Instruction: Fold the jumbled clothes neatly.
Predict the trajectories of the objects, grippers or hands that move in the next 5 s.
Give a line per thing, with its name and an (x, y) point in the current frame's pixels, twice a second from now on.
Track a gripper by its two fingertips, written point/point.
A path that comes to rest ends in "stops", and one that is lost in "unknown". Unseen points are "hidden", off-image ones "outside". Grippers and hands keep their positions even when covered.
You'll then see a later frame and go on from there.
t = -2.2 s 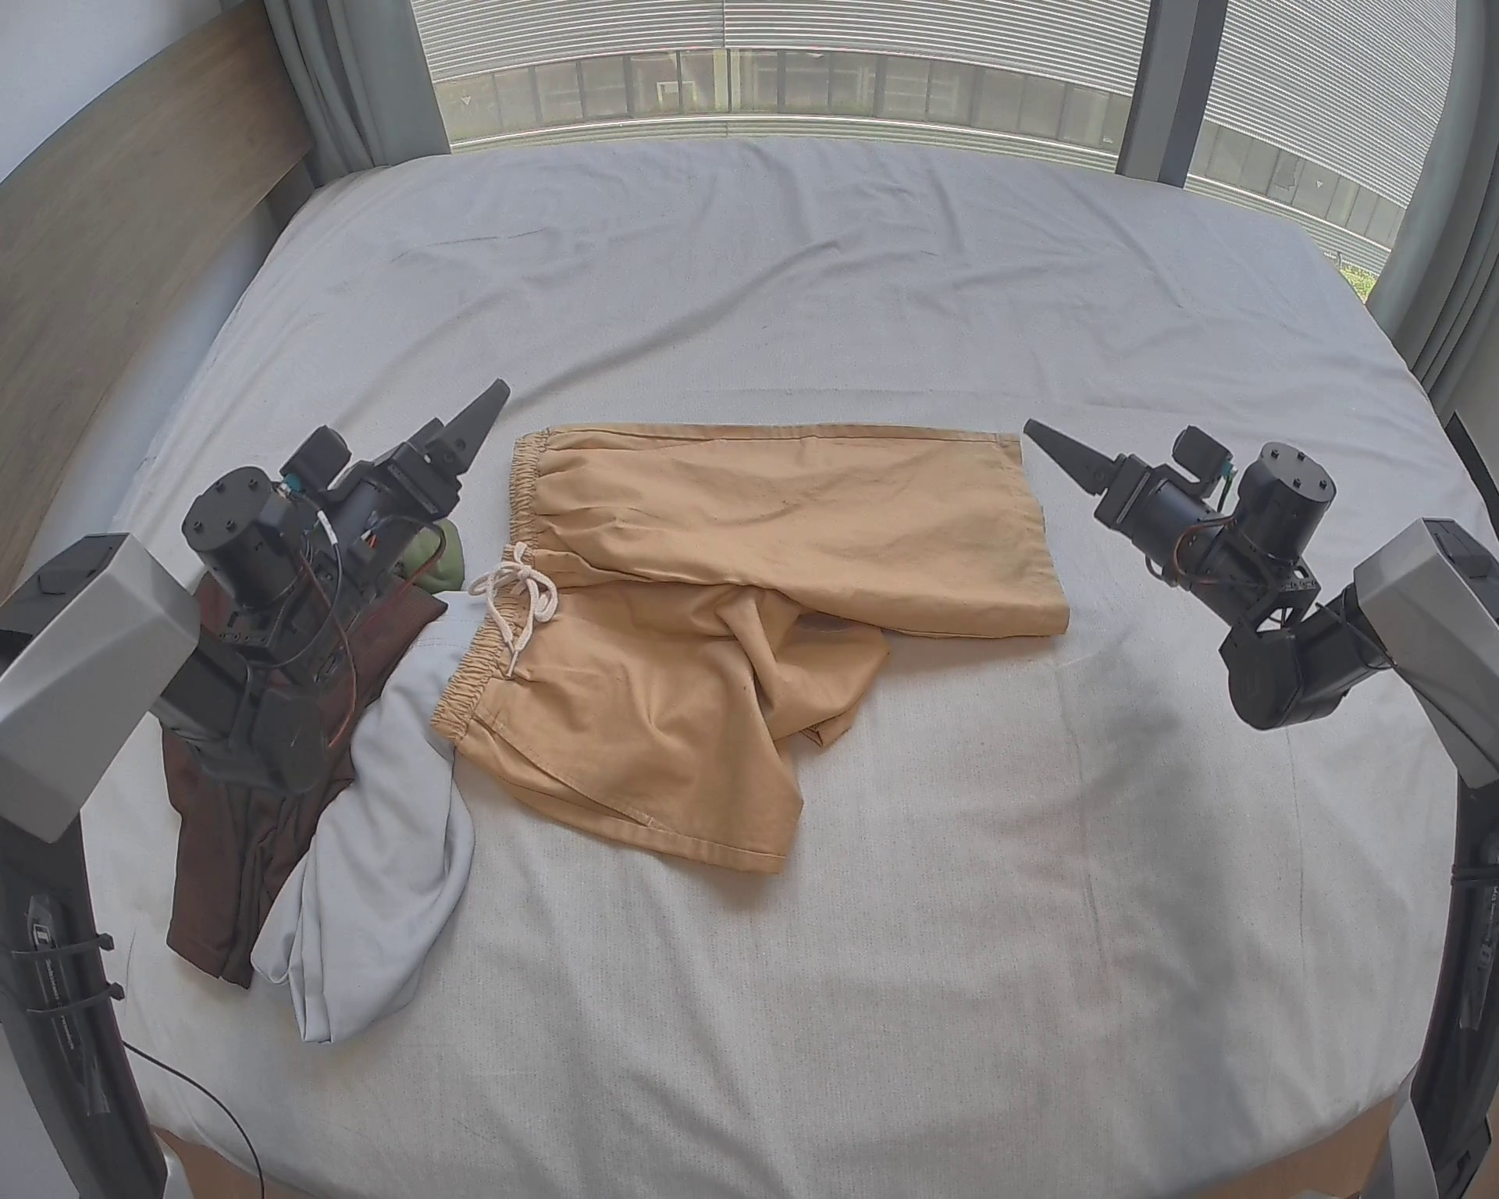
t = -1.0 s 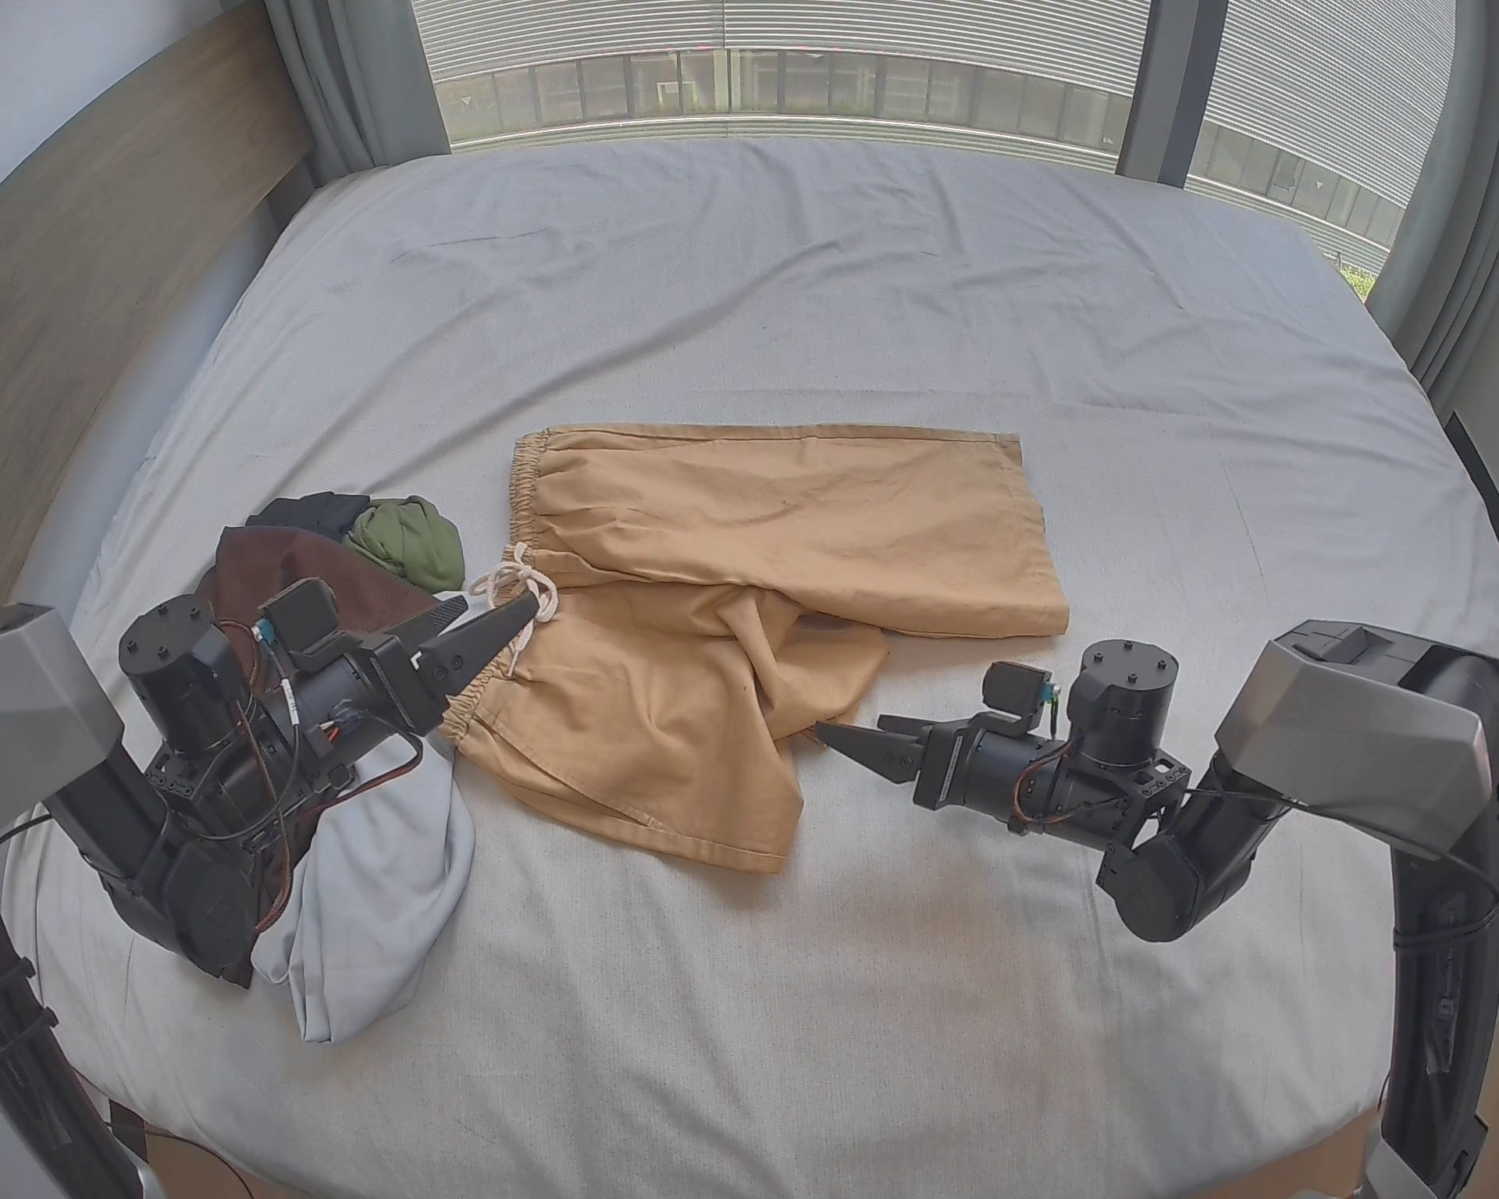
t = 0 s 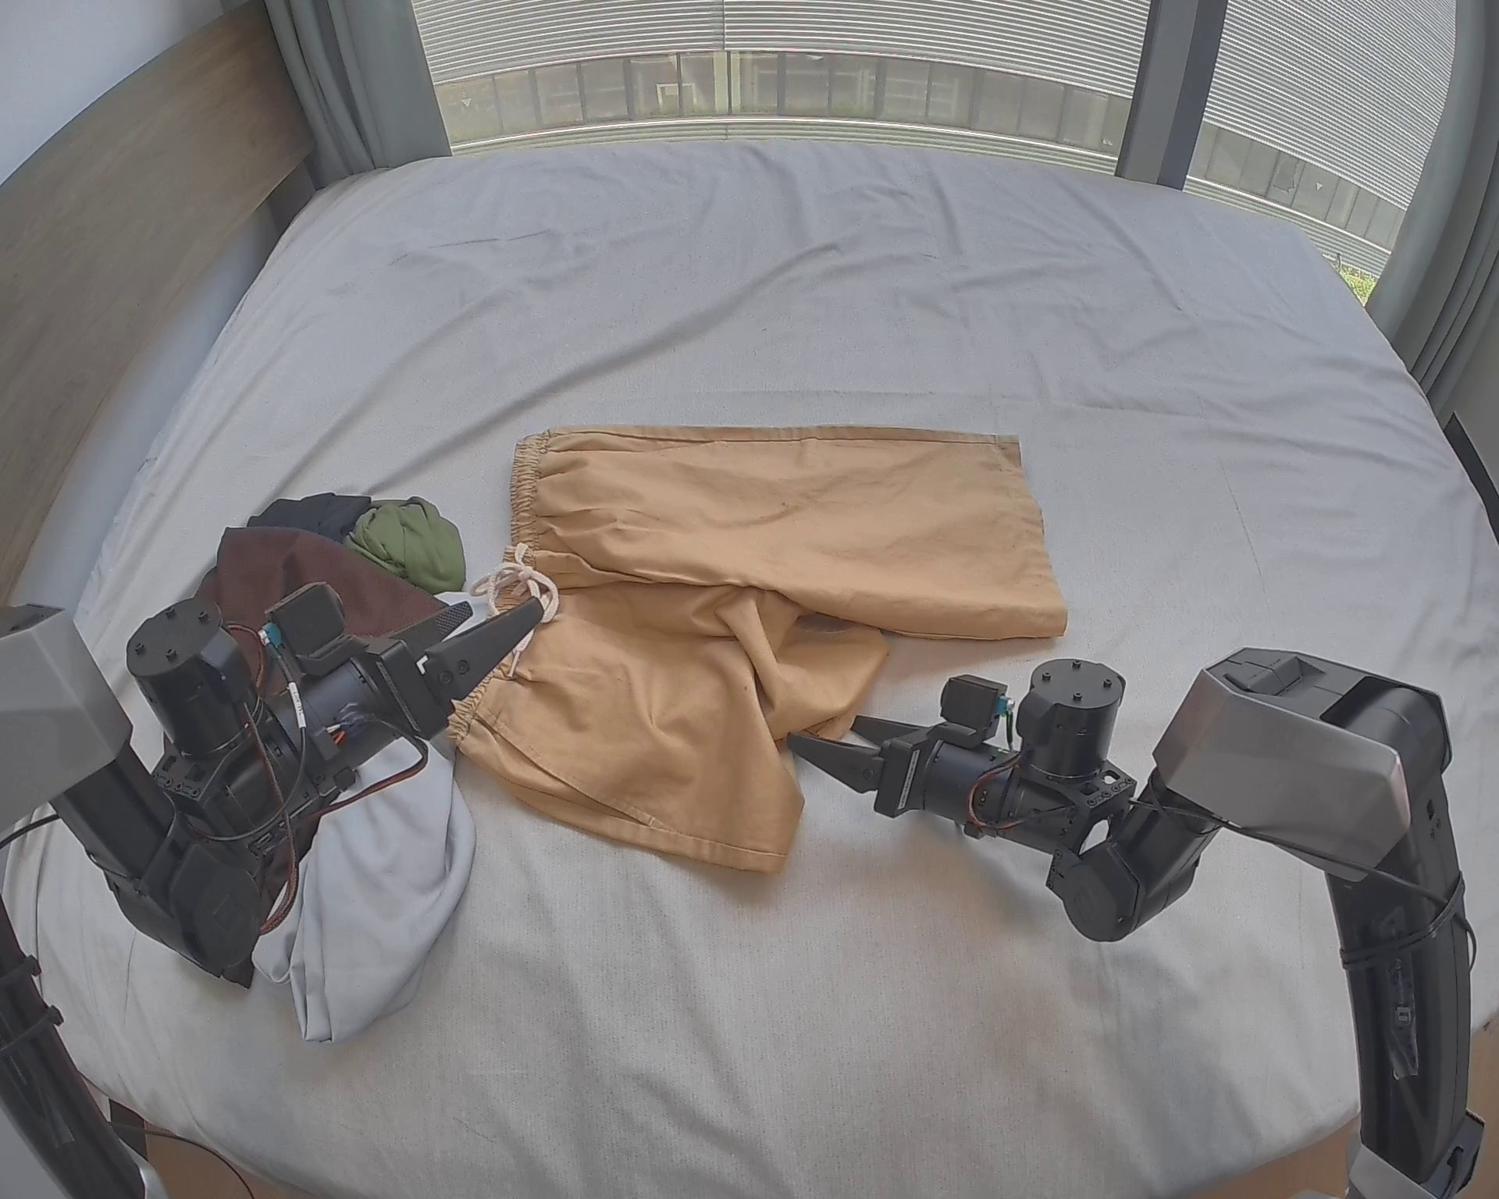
tan drawstring shorts: (726, 614) (732, 618) (738, 622) (744, 626) (752, 628) stops
robot's left gripper: (467, 607)/(534, 607) (467, 608)/(534, 608) (467, 609)/(534, 610) (468, 613)/(535, 614) (471, 619)/(539, 620) (472, 622)/(540, 622) (477, 626)/(546, 628) (478, 627)/(546, 628) (482, 629)/(551, 631) stops
robot's right gripper: (800, 734)/(860, 720) (834, 730)/(838, 729) (894, 740)/(897, 740) (1004, 733)/(1008, 733) (1060, 719)/(1064, 719) (1034, 722)/(1077, 715) (954, 758)/(1017, 741) (918, 744)/(975, 727) (948, 735)/(951, 734) (937, 738)/(972, 725) (944, 729)/(977, 717)

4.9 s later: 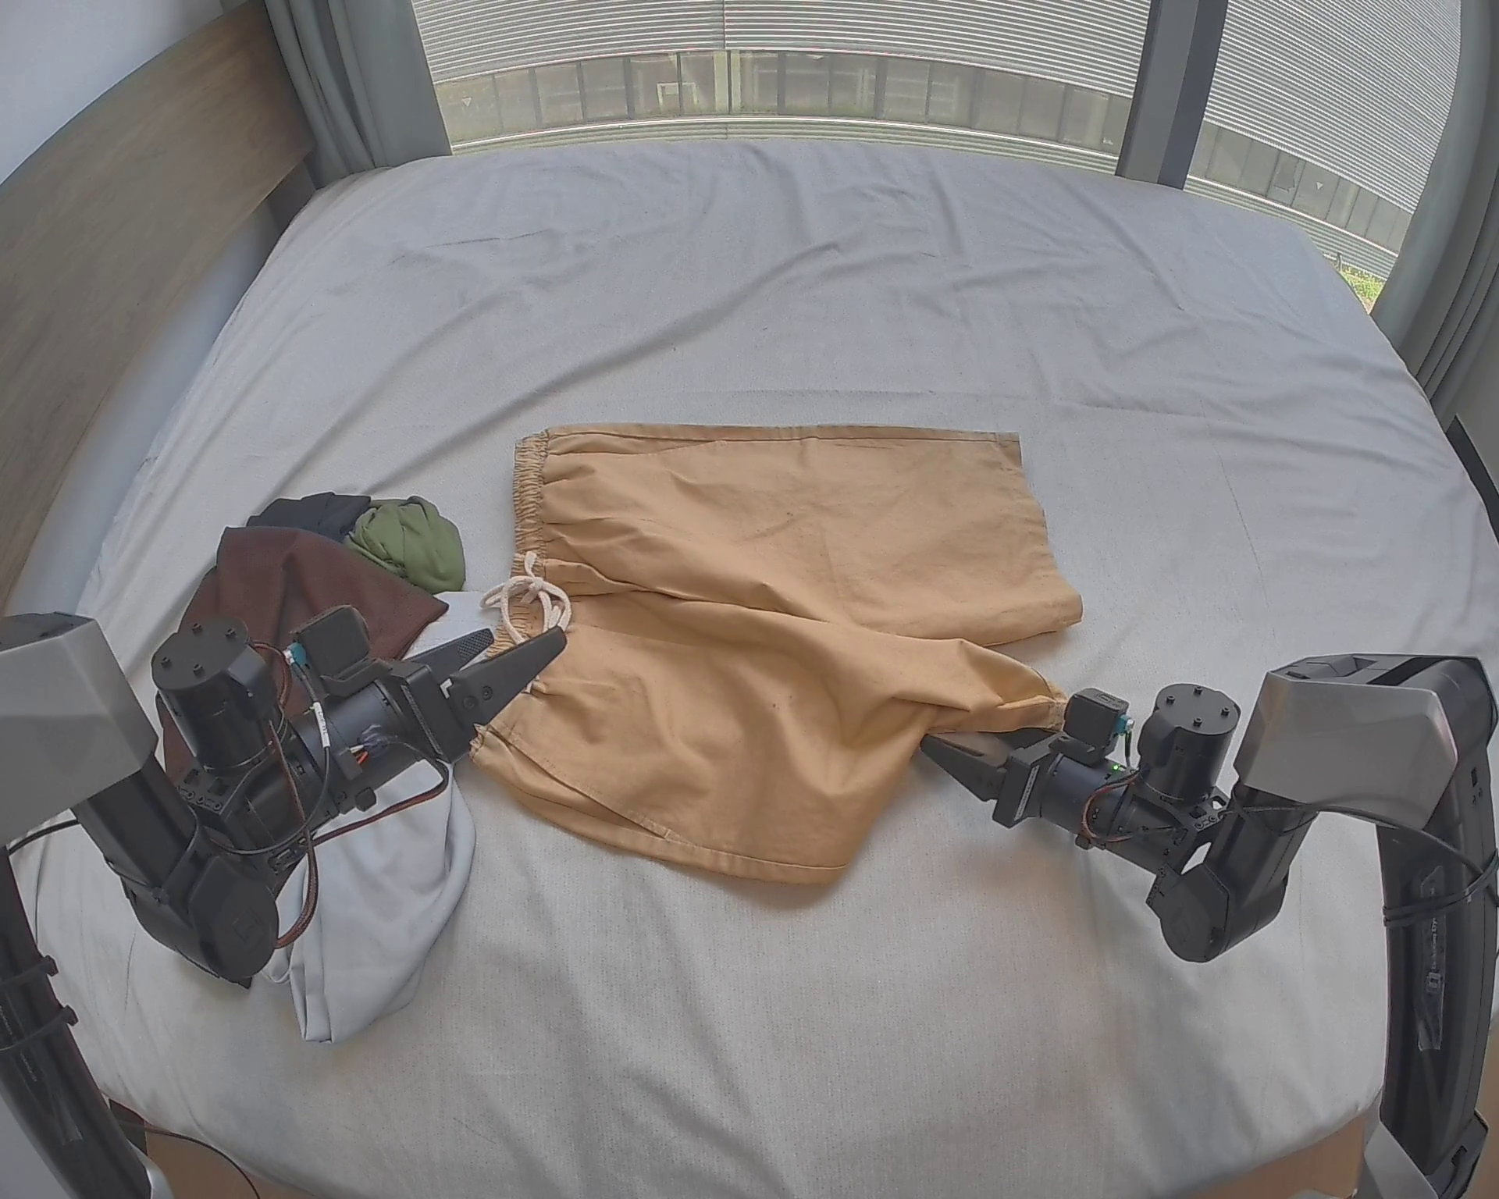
robot's right gripper: (929, 734)/(987, 714) (955, 718)/(958, 717) (985, 740)/(987, 739) (1046, 779)/(1049, 778) (989, 772)/(1043, 751) (951, 743)/(988, 729) (957, 732)/(960, 731) (1047, 740)/(1050, 739) (1045, 755)/(1054, 753) (961, 786)/(1024, 766) (974, 772)/(987, 769)

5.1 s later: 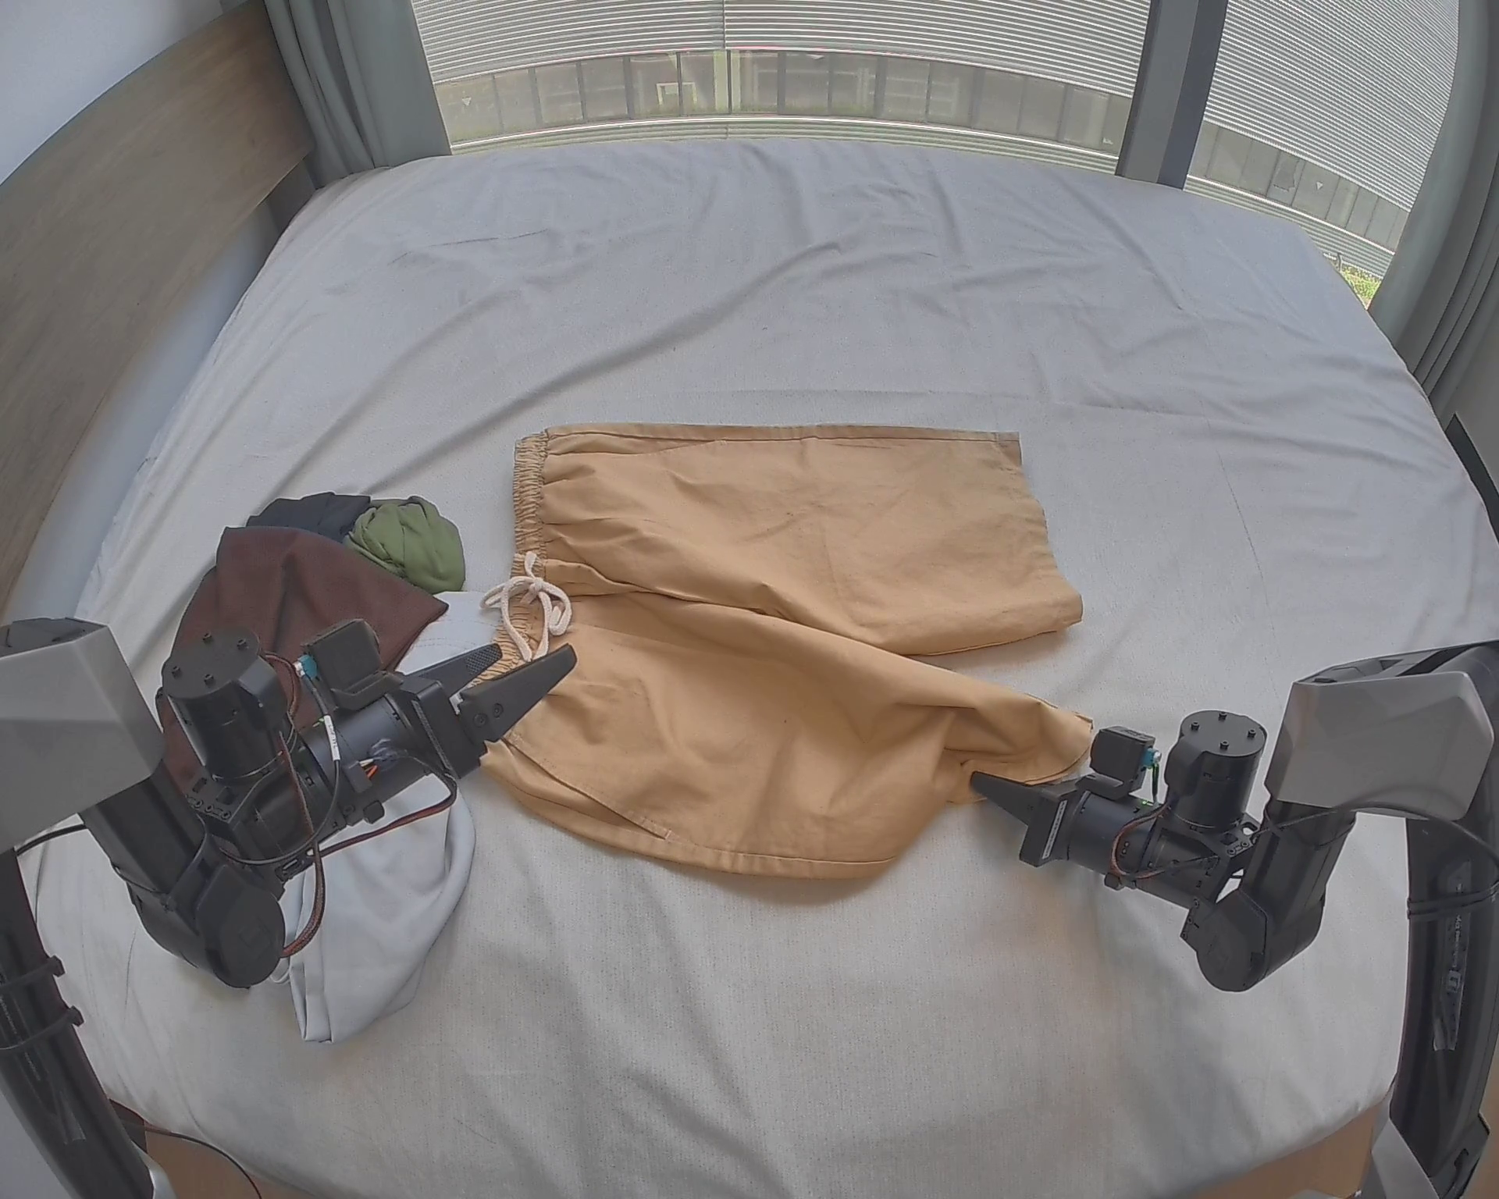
tan drawstring shorts: (771, 639) (775, 644) (780, 646) (780, 646) (781, 647) (786, 652) (794, 660) stops
robot's right gripper: (977, 771)/(981, 771) (999, 777)/(1002, 777) (1042, 790)/(1044, 790) (990, 814)/(1050, 809) (994, 819)/(1013, 816) (1024, 834)/(1027, 833) (1085, 846)/(1088, 846) (1092, 857)/(1095, 856) (1105, 768)/(1141, 795) (1121, 634)/(1127, 708) (1074, 680)/(1085, 751)

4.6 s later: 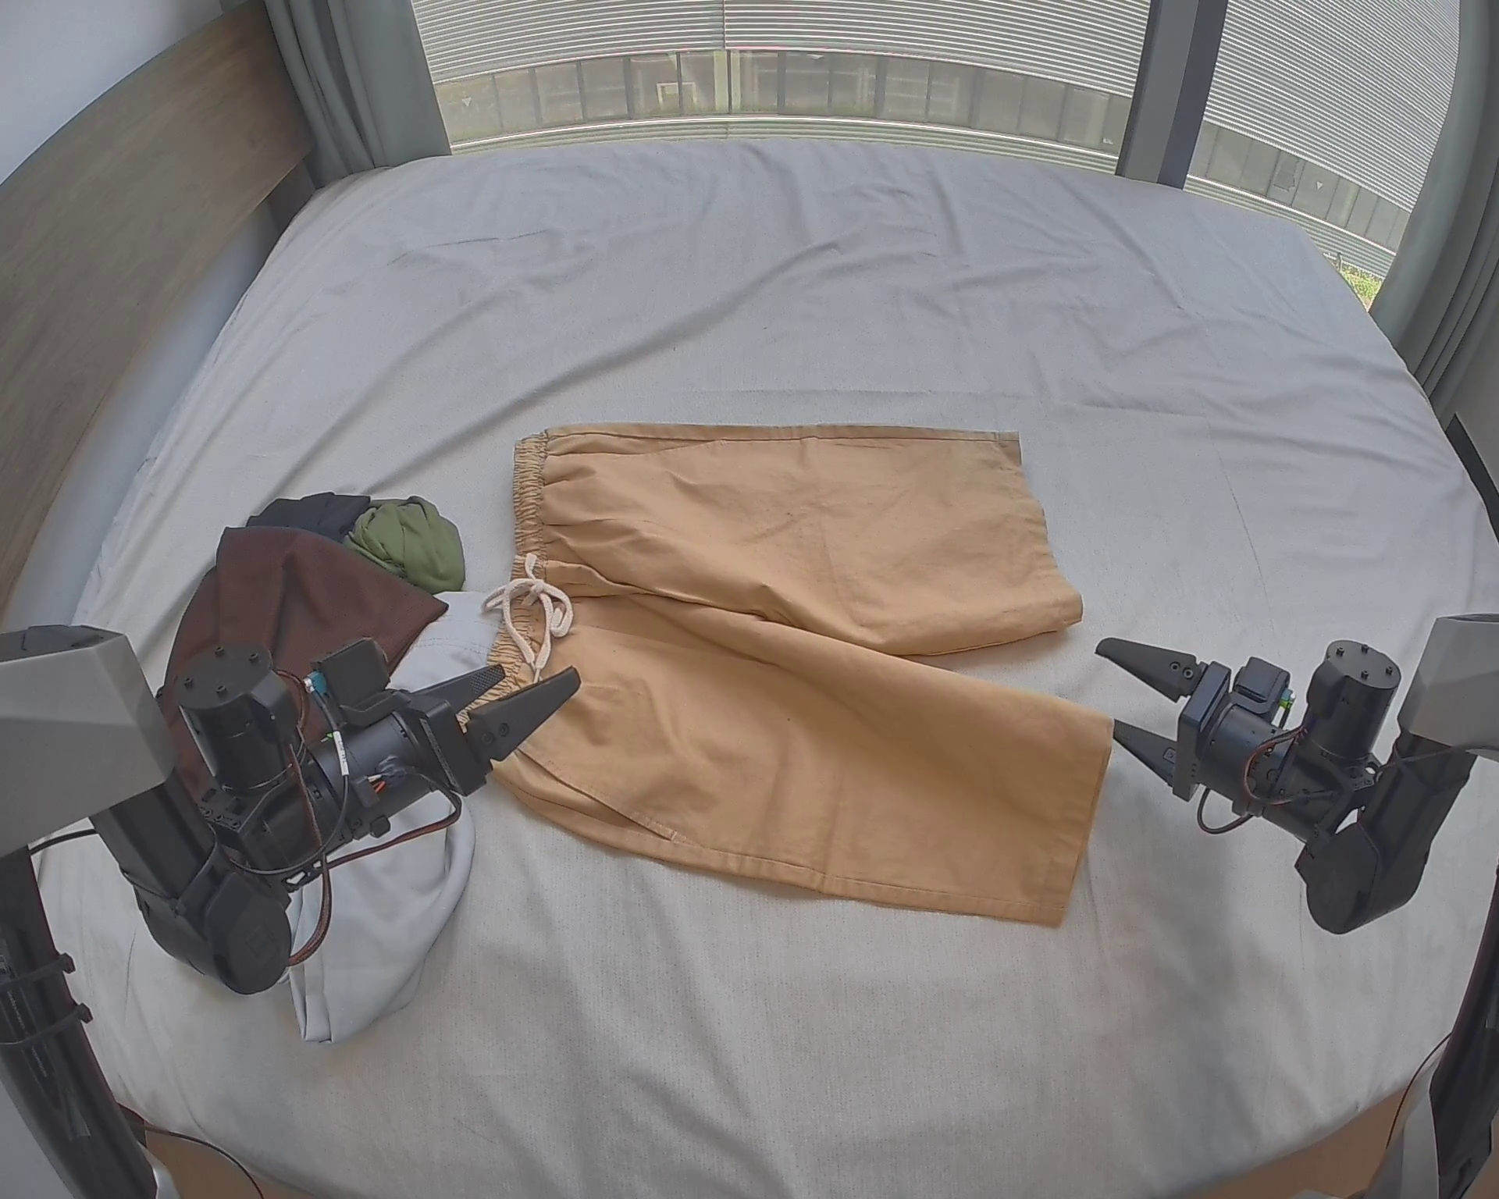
robot's left gripper: (500, 669)/(571, 677) (501, 672)/(572, 680) (498, 670)/(569, 677) (498, 671)/(569, 679) (499, 672)/(570, 680) (501, 676)/(572, 684) (490, 701)/(561, 707) (447, 753)/(515, 752) (442, 755)/(506, 746) (454, 741)/(512, 723) (484, 738)/(488, 736)
robot's right gripper: (1105, 642)/(1112, 715) (1061, 690)/(1073, 761) (1028, 676)/(1042, 744) (1057, 573)/(1067, 644) (1088, 499)/(1094, 574) (1060, 613)/(1078, 677) (1064, 667)/(1086, 724) (1067, 722)/(1104, 753) (1060, 714)/(1098, 744) (1056, 724)/(1095, 754) (1057, 732)/(1097, 761)

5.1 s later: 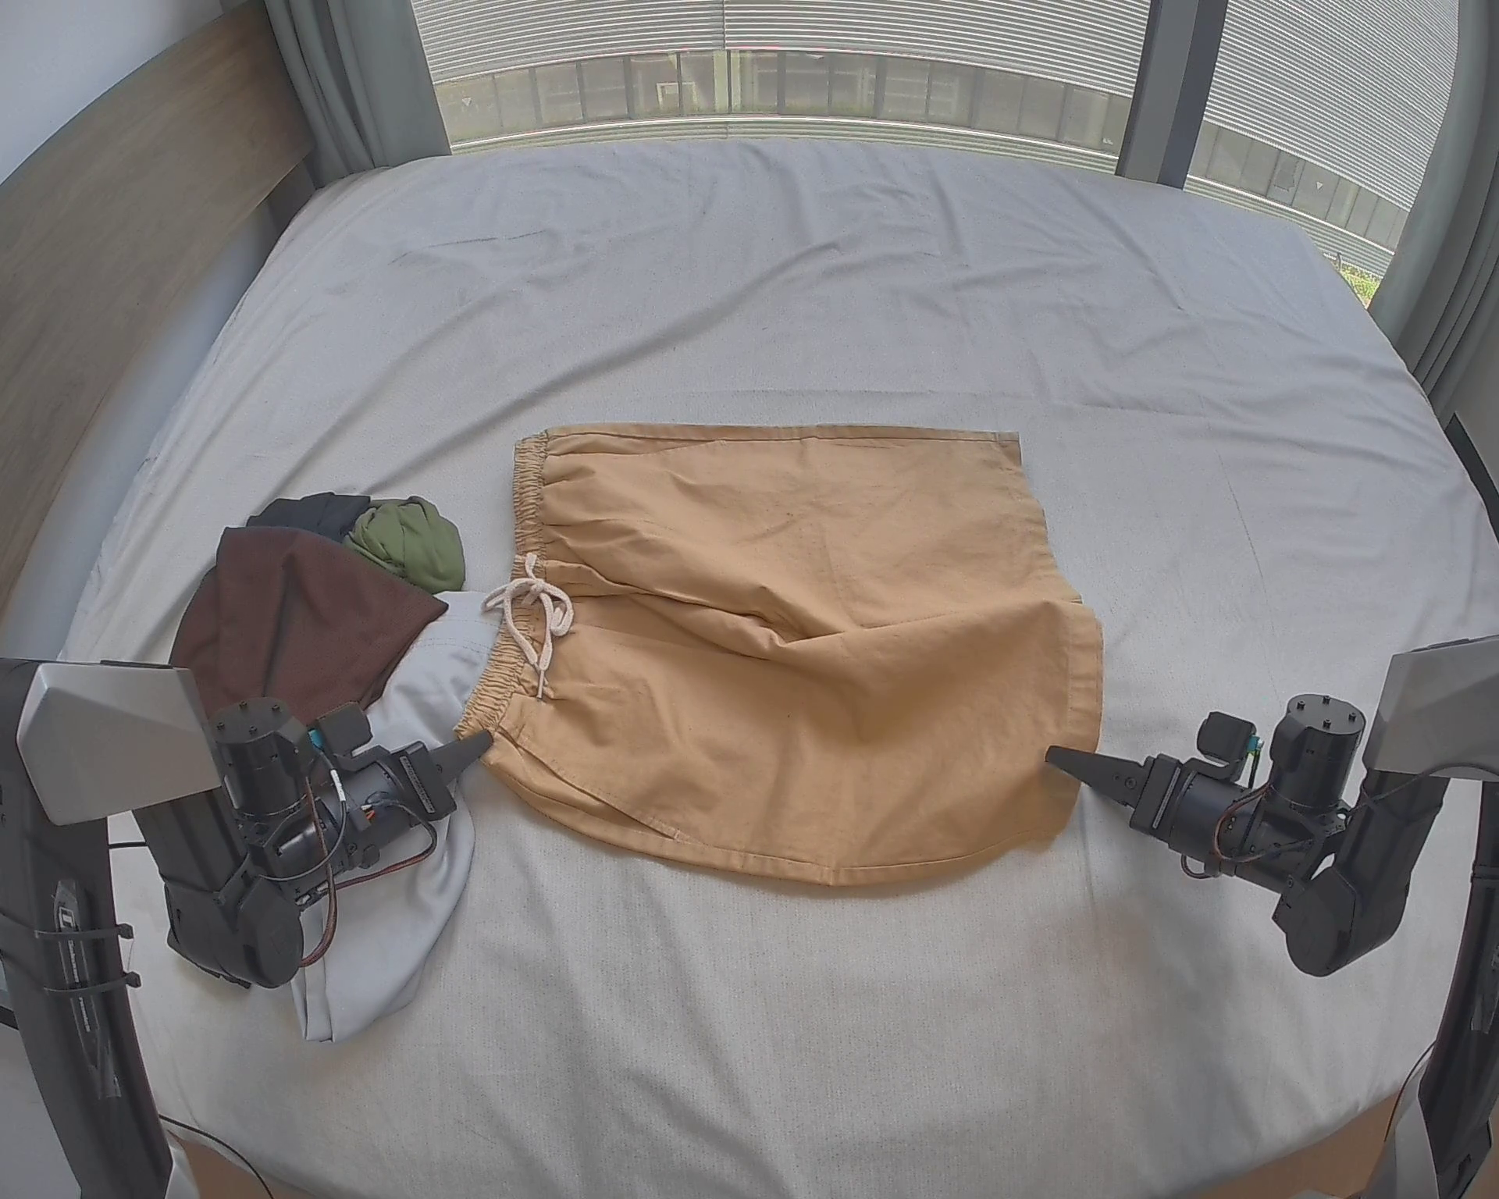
tan drawstring shorts: (789, 646) (789, 648) (789, 649) (789, 649) (789, 649) (792, 671) (795, 694) (796, 715) stops
robot's left gripper: (484, 738)/(488, 736) (486, 739)/(490, 738) (487, 740)/(491, 738) (483, 736)/(488, 735) (483, 736)/(487, 735) (481, 786)/(485, 785) (466, 824)/(470, 823) (474, 893)/(478, 893) (476, 874)/(479, 874) stops
robot's right gripper: (1054, 746)/(1096, 769) (1015, 804)/(1066, 807) (981, 824)/(1034, 821) (997, 822)/(1043, 820) (1035, 832)/(1038, 832) (1068, 867)/(1071, 867) (1077, 906)/(1080, 905) (1076, 954)/(1079, 953) (1066, 960)/(1087, 954) (1038, 976)/(1088, 958) (1050, 973)/(1061, 969)

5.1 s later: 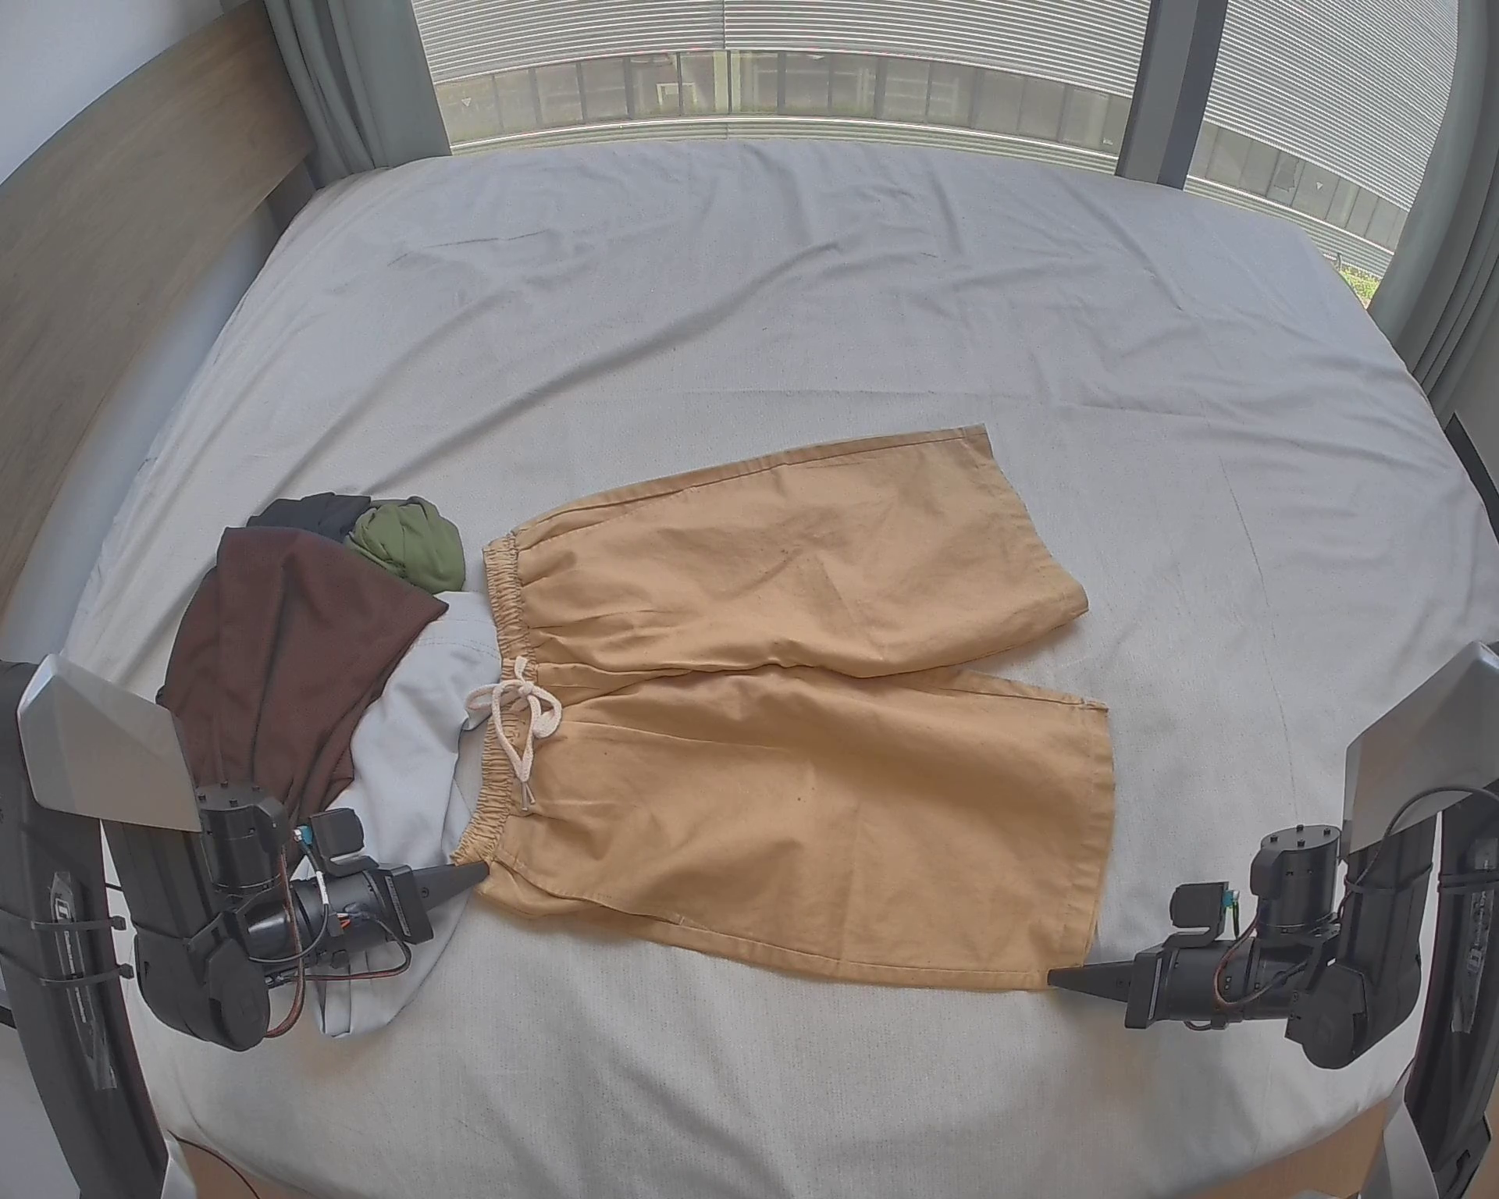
tan drawstring shorts: (794, 719) (794, 717) (793, 725) (792, 734) (792, 742) (785, 705) (781, 658) (804, 630) (811, 614) (812, 601) (813, 592)
robot's left gripper: (479, 866)/(483, 866) (469, 837)/(472, 836) (459, 863)/(462, 863) (457, 921)/(460, 921) (461, 927)/(464, 928) (464, 832)/(467, 833) (460, 735)/(464, 734) (470, 665)/(474, 663) (463, 636)/(466, 634) (454, 609)/(458, 606) (448, 588)/(452, 585)
robot's right gripper: (1053, 971)/(1057, 970) (1057, 957)/(1060, 956) (1066, 967)/(1069, 966) (1067, 995)/(1070, 993) (1079, 963)/(1082, 961) (1103, 833)/(1105, 832) (1115, 725)/(1116, 725) (1149, 598)/(1151, 599) (1129, 529)/(1131, 531) (1097, 463)/(1099, 466) (1086, 398)/(1088, 401)

